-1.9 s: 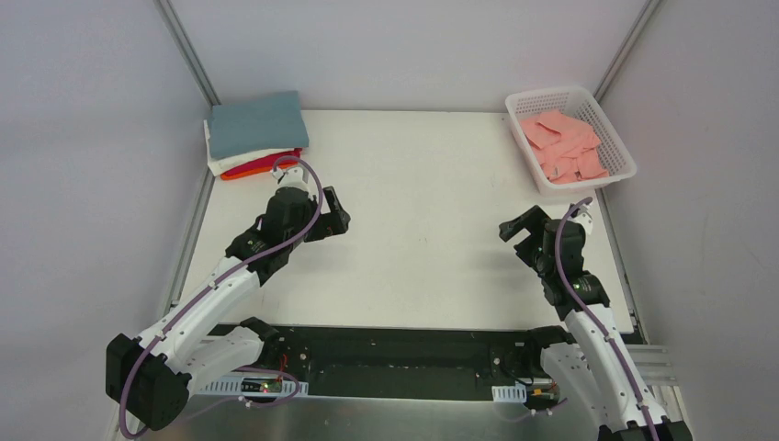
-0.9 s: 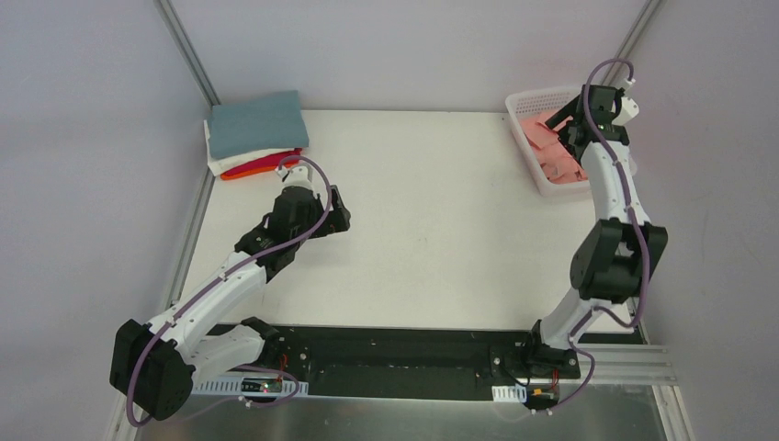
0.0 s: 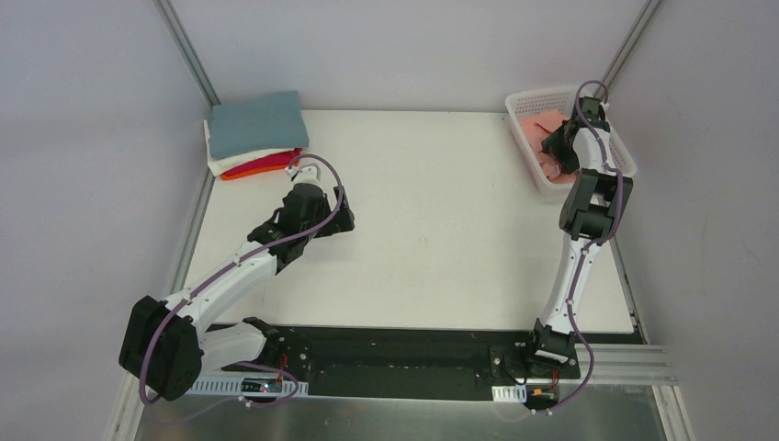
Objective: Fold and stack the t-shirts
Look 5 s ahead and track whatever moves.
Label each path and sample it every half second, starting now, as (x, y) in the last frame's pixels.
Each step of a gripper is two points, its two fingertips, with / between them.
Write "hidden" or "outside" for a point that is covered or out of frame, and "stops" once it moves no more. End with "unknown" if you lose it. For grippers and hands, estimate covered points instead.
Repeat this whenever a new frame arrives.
salmon pink t-shirt: (564, 147) (560, 141) (563, 79) (450, 125) (415, 215) (417, 236) (418, 236) (420, 236) (420, 236) (418, 205) (416, 177)
robot's left gripper: (318, 220)/(352, 215) (316, 217)/(351, 211) (311, 223)/(344, 216) (301, 233)/(333, 224) (293, 244)/(324, 232) (296, 256)/(328, 242) (315, 247)/(345, 232) (361, 230)/(364, 229) (365, 230)/(366, 230) (350, 222)/(351, 222) (265, 131)/(266, 131)
robot's right gripper: (546, 153)/(561, 170) (553, 145)/(554, 146) (592, 54)/(593, 56) (461, 90)/(463, 91) (422, 206)/(433, 207) (451, 211)/(483, 218) (477, 223)/(508, 238) (475, 232)/(503, 251) (459, 232)/(476, 245) (476, 230)/(476, 230) (568, 135)/(568, 135)

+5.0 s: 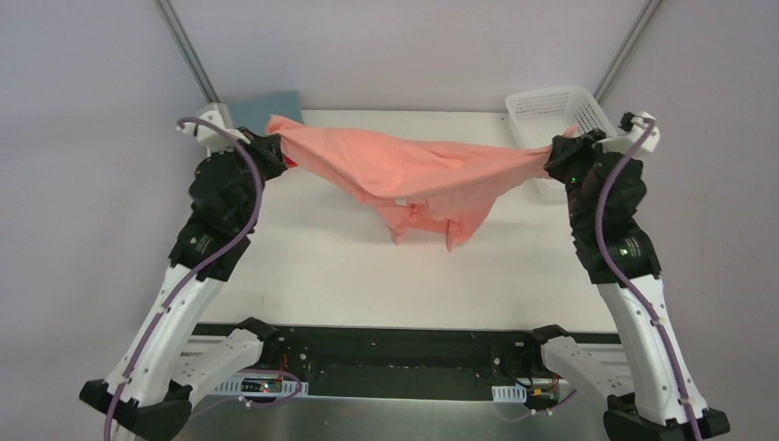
salmon pink t-shirt: (416, 175) (417, 200) (415, 185) (404, 111) (411, 176) (408, 228) (408, 228) (408, 228) (406, 242) stops
robot's left gripper: (275, 135)/(276, 134) (189, 120)/(191, 119) (226, 75)/(227, 74) (226, 42)/(227, 41) (253, 165)/(254, 165) (265, 201)/(299, 186) (321, 220)/(354, 210) (325, 252)/(356, 238) (331, 191)/(359, 178) (326, 190)/(357, 182) (319, 217)/(350, 206)
robot's right gripper: (559, 137)/(560, 137) (640, 119)/(640, 119) (575, 86)/(576, 86) (555, 36)/(555, 37) (525, 166)/(525, 166) (513, 192)/(546, 211) (458, 206)/(490, 217) (441, 204)/(470, 215) (408, 274)/(439, 281) (398, 258)/(430, 261) (452, 192)/(482, 203)

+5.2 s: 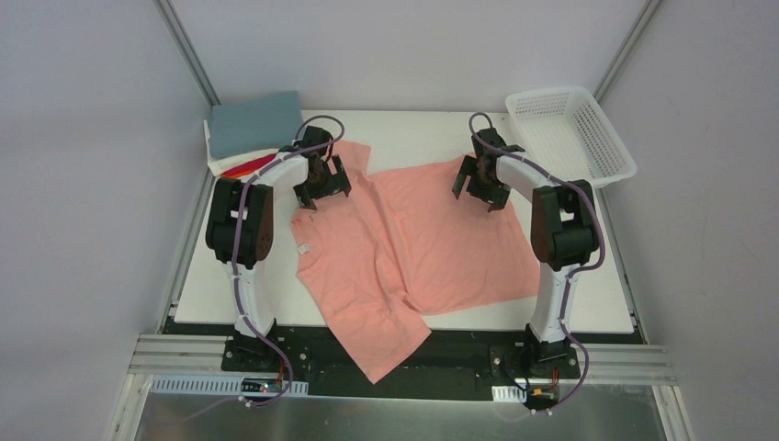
salmon pink t-shirt: (405, 247) (399, 229) stops
robot's left gripper: (315, 206)/(345, 195) (315, 176)/(345, 169) (320, 170)/(350, 164) (319, 176)/(353, 169) (300, 285)/(335, 273) (305, 326)/(338, 310) (309, 335)/(329, 326) (327, 324)/(328, 324) (331, 318)/(332, 318) (333, 313)/(334, 313) (325, 323)/(326, 322)
robot's right gripper: (460, 197)/(490, 209) (487, 198)/(516, 212) (484, 195)/(513, 209) (483, 200)/(514, 217) (491, 238)/(518, 261) (488, 254)/(516, 276) (488, 253)/(515, 276) (492, 256)/(519, 280) (516, 276)/(537, 306) (516, 280)/(525, 294) (523, 292)/(524, 293)

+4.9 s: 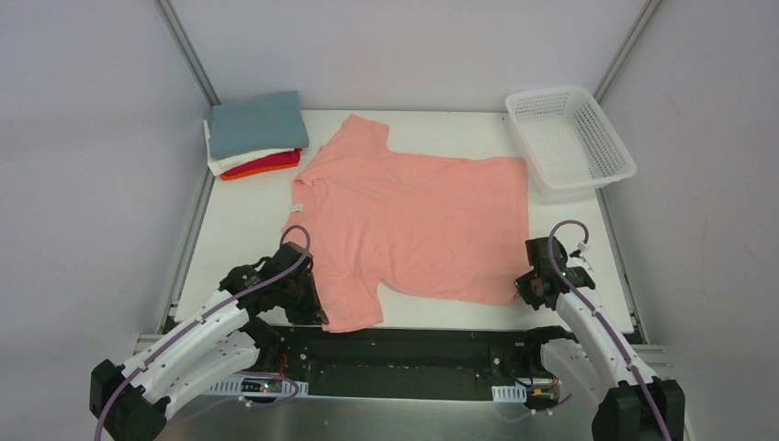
salmon pink t-shirt: (399, 227) (400, 233) (404, 223) (406, 215) (404, 207) (404, 205) (404, 205) (404, 205) (402, 217) (400, 231) (396, 255)
robot's left gripper: (326, 321)/(327, 320) (321, 332)/(322, 332) (344, 286)/(345, 285) (337, 232)/(338, 231) (322, 205)/(323, 205) (321, 195)/(322, 195) (312, 192)/(320, 188) (298, 190)/(327, 174) (315, 231)/(344, 216) (305, 265)/(333, 247) (297, 291)/(324, 269)
robot's right gripper: (522, 292)/(522, 292) (524, 295)/(524, 295) (518, 279)/(518, 279) (515, 239)/(515, 239) (519, 227)/(520, 227) (522, 225)/(523, 225) (518, 221)/(522, 226) (508, 199)/(530, 226) (479, 222)/(505, 244) (482, 251)/(507, 275) (482, 280)/(507, 307)

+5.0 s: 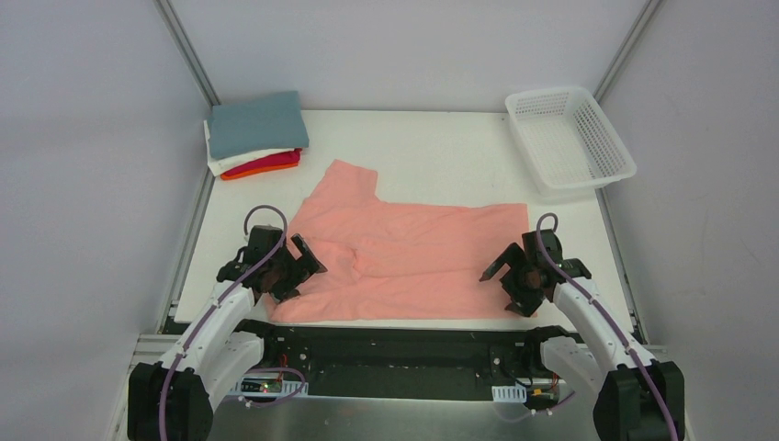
robot's left gripper: (298, 290)/(324, 268) (295, 256)/(323, 235) (311, 157)/(343, 145) (327, 161)/(349, 157) (331, 163)/(350, 163) (336, 164)/(347, 163) (340, 161)/(341, 161) stops
robot's right gripper: (482, 280)/(507, 306) (493, 248)/(518, 274) (501, 195)/(530, 217) (502, 195)/(530, 217) (501, 198)/(528, 219) (500, 198)/(527, 219) (502, 197)/(528, 218) (511, 191)/(528, 205) (510, 188)/(525, 200) (512, 202)/(519, 208) (514, 204)/(514, 204)

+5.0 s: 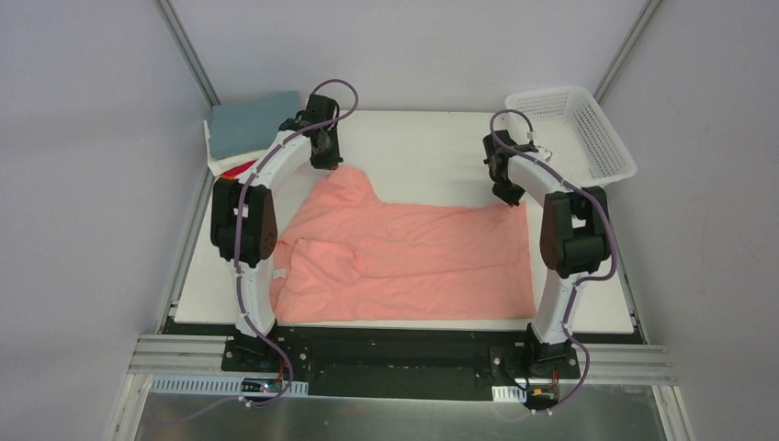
salmon pink t-shirt: (396, 256) (399, 263) (400, 274) (400, 277) (400, 277) (400, 277) (400, 277) (400, 277) (400, 279) (400, 277) (402, 270)
robot's left gripper: (335, 167)/(336, 167) (330, 209)/(331, 209) (308, 228)/(309, 228) (307, 252)/(308, 251) (304, 281)/(320, 273) (307, 262)/(339, 247) (330, 258)/(361, 247) (359, 285)/(389, 283) (362, 295)/(392, 303) (326, 262)/(361, 256) (317, 254)/(347, 238)
robot's right gripper: (514, 204)/(514, 204) (516, 223)/(516, 223) (522, 226)/(523, 226) (525, 232)/(525, 232) (521, 240)/(530, 246) (493, 232)/(523, 252) (483, 232)/(513, 250) (484, 233)/(514, 251) (484, 233)/(515, 252) (480, 236)/(510, 254) (484, 232)/(512, 252)

